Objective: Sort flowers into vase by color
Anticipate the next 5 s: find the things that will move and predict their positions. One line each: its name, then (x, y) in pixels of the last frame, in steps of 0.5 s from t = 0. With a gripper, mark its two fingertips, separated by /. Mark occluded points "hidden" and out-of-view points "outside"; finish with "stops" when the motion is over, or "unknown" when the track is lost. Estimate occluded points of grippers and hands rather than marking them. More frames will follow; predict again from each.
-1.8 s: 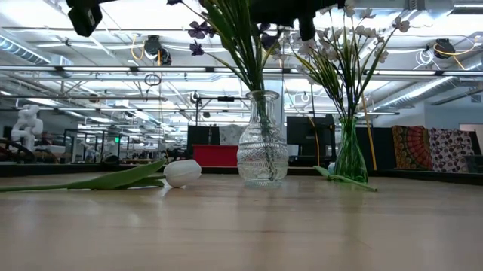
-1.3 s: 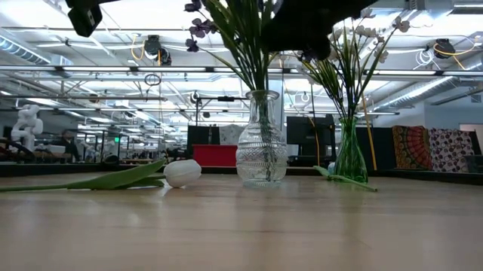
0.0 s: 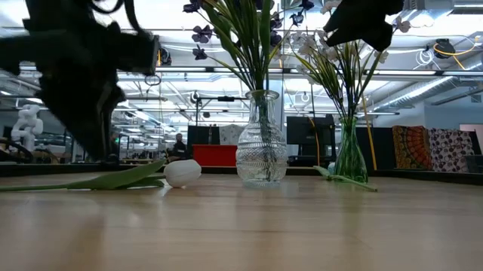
white tulip: (113, 178) (125, 161) (169, 102) (181, 47) (220, 6) (345, 14) (361, 15) (364, 15) (370, 15) (374, 15) (374, 15)
robot's left gripper: (109, 155)/(104, 156) (92, 190)/(91, 191) (108, 147)/(108, 147) outside outside outside outside outside outside outside outside
robot's right gripper: (325, 31)/(327, 43) (343, 31)/(343, 44) (419, 41)/(415, 51) outside/(479, 43) outside (443, 10)/(442, 10) outside outside outside outside outside

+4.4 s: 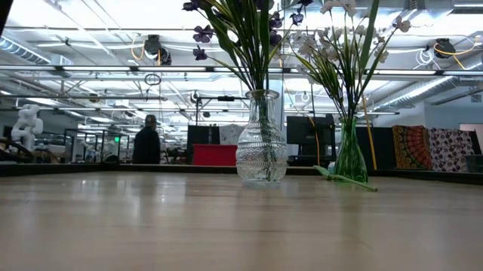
white tulip: (374, 15) (374, 15) (371, 17) (362, 23) (358, 25) (348, 20) (338, 15) (335, 12) (355, 16) (377, 21) (404, 32)
robot's left gripper: outside outside outside outside outside outside outside (130, 19)/(125, 9) (120, 61)/(118, 58) (127, 64)/(126, 62) (129, 66)/(128, 64)
robot's right gripper: outside outside outside outside outside outside outside outside outside outside (404, 30)/(404, 30)

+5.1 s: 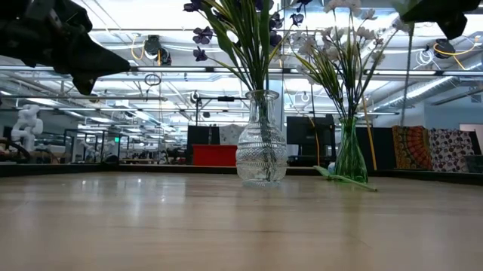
white tulip: (409, 34) (392, 26) (382, 26) (374, 31) (368, 44) (362, 59) (356, 75) stops
bunch of small white flowers: (347, 75) (347, 75) (345, 75) (343, 76) (340, 76) stops
robot's left gripper: (129, 67)/(128, 64) (130, 68)/(129, 66) (130, 69)/(129, 66) (130, 69)/(129, 67) (130, 70)/(129, 68) (130, 70)/(129, 68) (130, 70)/(129, 68) (130, 70)/(129, 68) (129, 71)/(129, 69) (127, 78)/(127, 76) (127, 78)/(126, 76)
robot's right gripper: (402, 23)/(402, 23) outside outside (370, 4)/(371, 4) (367, 21)/(367, 21) (357, 42)/(357, 42) (353, 61)/(356, 62) (359, 28)/(364, 38) (397, 7)/(399, 19) (399, 47)/(401, 51) (377, 117)/(382, 118)

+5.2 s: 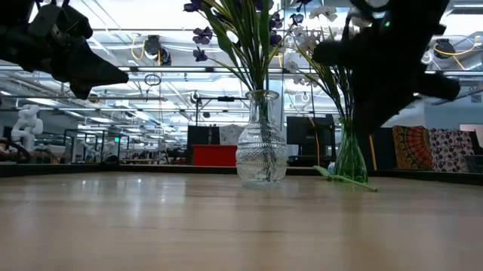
light blue tulip: (342, 177) (342, 177) (340, 177) (351, 178) (363, 180) (370, 181) (370, 181) (385, 149) (400, 11) (396, 31) (377, 27)
robot's left gripper: (127, 78)/(126, 76) (127, 78)/(126, 76) (127, 78)/(127, 76) (127, 78)/(127, 77) (127, 79)/(127, 77) (127, 78)/(127, 77) (127, 78)/(127, 77) (127, 78)/(127, 77) (128, 79)/(128, 78) (132, 67)/(131, 65) (132, 67)/(131, 65)
robot's right gripper: (357, 132)/(363, 134) (357, 182)/(368, 184) (356, 198)/(360, 198) outside outside (371, 155)/(384, 163) (371, 193)/(382, 196) (420, 162)/(420, 162) (394, 15)/(394, 15) outside (373, 1)/(373, 1)

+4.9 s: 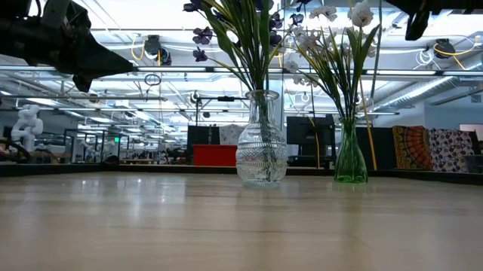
white tulip: (357, 79) (356, 79) (347, 79) (348, 80) (354, 81) (362, 83) (372, 84) (377, 84) stops
light blue tulip: (379, 26) (368, 30) (354, 41) (347, 56) (352, 72) (359, 86) (372, 95) (377, 94) stops
green glass vase: (350, 152) (350, 152) (350, 152) (351, 152) (362, 152) (374, 152) (387, 152) stops
bunch of small white flowers: (338, 78) (338, 78) (335, 78) (337, 79) (346, 80) (356, 81) (367, 83) (373, 85) stops
robot's left gripper: (132, 67)/(131, 65) (132, 67)/(131, 65) (132, 68)/(131, 66) (131, 71)/(131, 69) (131, 71)/(131, 69) (131, 70)/(131, 68) (131, 71)/(131, 69) (131, 71)/(131, 69) (131, 71)/(131, 69) (131, 72)/(131, 70) (130, 77)/(130, 75)
robot's right gripper: outside (364, 3)/(364, 3) (342, 24)/(342, 24) (337, 50)/(337, 50) (342, 70)/(342, 70) (351, 60)/(351, 61) (365, 85)/(365, 85) (370, 85)/(370, 86) (382, 63)/(383, 69) (414, 63)/(413, 68) (383, 32)/(383, 32)

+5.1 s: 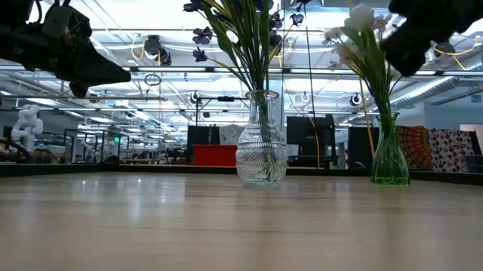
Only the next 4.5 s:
robot's left gripper: (130, 77)/(130, 75) (130, 78)/(129, 76) (130, 78)/(129, 76) (130, 77)/(130, 75) (130, 78)/(129, 76) (130, 77)/(130, 75) (126, 74)/(125, 73) (121, 64)/(118, 62) (126, 55)/(124, 53) (121, 63)/(119, 61)
robot's right gripper: (381, 42)/(381, 42) (397, 72)/(397, 72) (390, 73)/(390, 73) (376, 69)/(376, 69) (379, 74)/(379, 74) (385, 67)/(385, 67) stops

